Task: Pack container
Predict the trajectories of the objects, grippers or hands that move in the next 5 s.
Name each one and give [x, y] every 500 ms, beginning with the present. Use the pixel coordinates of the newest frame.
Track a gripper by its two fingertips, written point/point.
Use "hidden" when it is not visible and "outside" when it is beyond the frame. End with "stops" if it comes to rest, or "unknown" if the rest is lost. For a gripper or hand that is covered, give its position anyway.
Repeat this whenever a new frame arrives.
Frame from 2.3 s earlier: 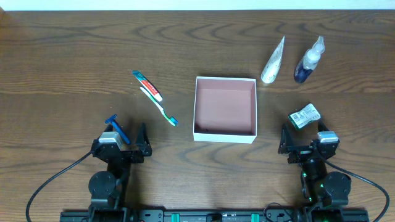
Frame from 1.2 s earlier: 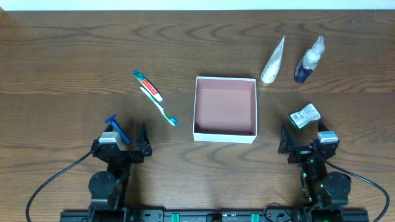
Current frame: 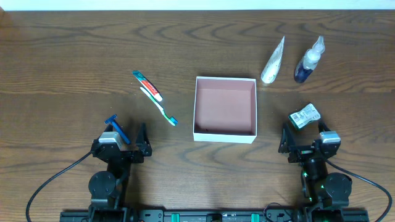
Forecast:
white cosmetic tube: [273, 63] [273, 63] [273, 63] [273, 63] [273, 63] [273, 63] [276, 63] [281, 62] [284, 60] [263, 63] [236, 68]
robot's right gripper: [287, 124]/[319, 122] [285, 124]/[317, 120] [293, 90]/[328, 89] [279, 45]/[311, 45] [278, 45]/[310, 45] [274, 50]/[298, 52] [283, 53]/[284, 53] [287, 54]/[287, 54] [303, 48]/[303, 48] [248, 68]/[248, 68] [218, 70]/[218, 70]

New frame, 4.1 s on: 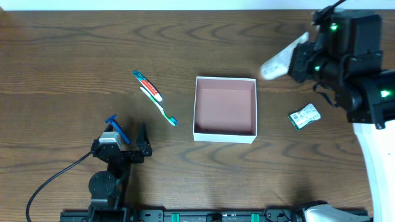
white cosmetic tube: [285, 59] [258, 64] [231, 69] [209, 73] [208, 75] [206, 79] stops
robot's right gripper: [294, 53]/[294, 53] [238, 71]/[238, 71] [217, 69]/[217, 69] [214, 64]/[214, 64] [212, 67]/[212, 67] [205, 66]/[214, 66] [207, 67]/[210, 67] [210, 67]/[211, 67] [200, 66]/[221, 72] [203, 61]/[237, 67] [298, 67]/[332, 88]

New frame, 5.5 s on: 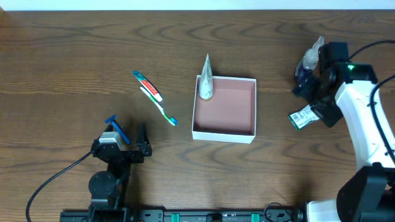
green and white soap packet: [304, 117] [304, 117] [304, 117] [304, 117] [300, 108] [295, 100] [284, 95] [245, 99] [217, 106] [213, 108] [211, 108]
robot's right gripper: [303, 97]/[325, 119] [298, 104]/[317, 125] [298, 110]/[315, 129] [301, 109]/[315, 126] [304, 115]/[312, 123] [296, 105]/[304, 113] [278, 91]/[286, 96] [232, 100]/[241, 102] [209, 106]/[218, 107] stops

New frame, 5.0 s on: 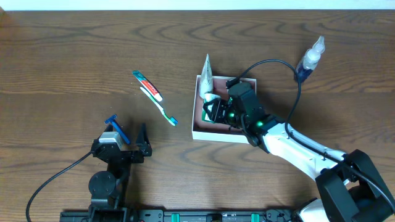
green and white soap packet: [211, 108] [209, 109] [208, 110] [207, 112] stops
robot's right gripper: [207, 106]/[216, 109] [204, 108]/[214, 110] [205, 107]/[214, 109] [202, 108]/[213, 111] [201, 108]/[213, 111] [209, 99]/[223, 103] [257, 105]/[283, 112] [299, 74]/[328, 85] [319, 41]/[346, 53] [312, 41]/[335, 48] [309, 45]/[327, 50]

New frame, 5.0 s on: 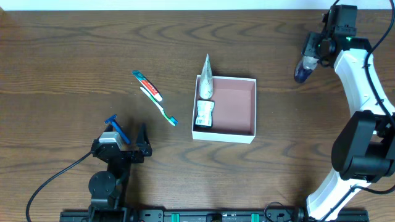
clear pump bottle with blue liquid: [309, 61] [306, 63] [303, 66] [305, 54] [276, 66] [242, 83] [232, 89] [226, 86] [223, 73] [225, 69] [227, 72]
robot's right gripper: [309, 46]/[327, 51] [311, 46]/[321, 48] [308, 48]/[314, 50] [320, 25]/[327, 26] [275, 39]/[281, 39] [239, 52]/[246, 52] [228, 61]/[234, 60] [224, 59]/[230, 59] [223, 45]/[229, 45] [229, 35]/[235, 34] [222, 37]/[229, 35]

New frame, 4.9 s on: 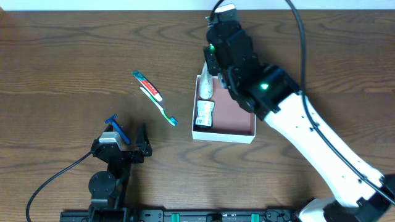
clear pump bottle with blue liquid: [226, 70] [235, 90] [217, 97] [227, 99] [234, 101] stops
robot's right gripper: [220, 37]/[227, 36] [227, 54]/[237, 52] [217, 64]/[231, 61] [222, 60]/[237, 58] [246, 56]/[268, 57] [255, 68]/[276, 71] [248, 82]/[266, 83] [249, 84]/[263, 85] [250, 87]/[262, 87] [250, 89]/[262, 90] [253, 87]/[258, 87]

